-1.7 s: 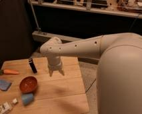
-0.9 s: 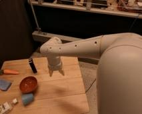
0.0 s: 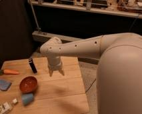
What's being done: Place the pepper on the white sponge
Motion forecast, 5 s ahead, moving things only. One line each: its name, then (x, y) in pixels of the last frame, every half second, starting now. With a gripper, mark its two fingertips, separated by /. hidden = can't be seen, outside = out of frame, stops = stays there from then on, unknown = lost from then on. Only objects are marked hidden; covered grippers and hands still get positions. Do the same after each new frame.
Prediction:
robot's right gripper: (50, 75)/(63, 73) (50, 75)/(63, 73) (50, 75)/(63, 73) (42, 72)/(56, 69) (27, 67)/(40, 61) (21, 65)/(35, 59) (15, 66)/(28, 59) (6, 66)/(19, 58) outside/(12, 58) outside/(10, 57) outside/(10, 57)

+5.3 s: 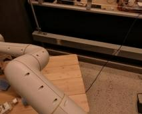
robot's right gripper: outside/(8, 59) outside/(8, 61) (2, 74)/(10, 64) (4, 75)/(11, 65) (4, 77)/(10, 67) (4, 78)/(11, 68) (5, 78)/(11, 69) (6, 77)/(10, 71) (6, 78)/(10, 71) (5, 77)/(9, 71) (5, 77)/(9, 71)

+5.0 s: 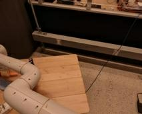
orange toy carrot: (8, 74) (7, 73) (5, 72) (2, 73) (0, 75) hidden hidden hidden hidden hidden hidden
robot's right gripper: (5, 77)/(9, 71) (2, 76)/(7, 69) outside/(3, 69) outside outside outside outside/(1, 77) outside/(1, 80) outside/(2, 80) outside/(0, 79) outside/(1, 76)

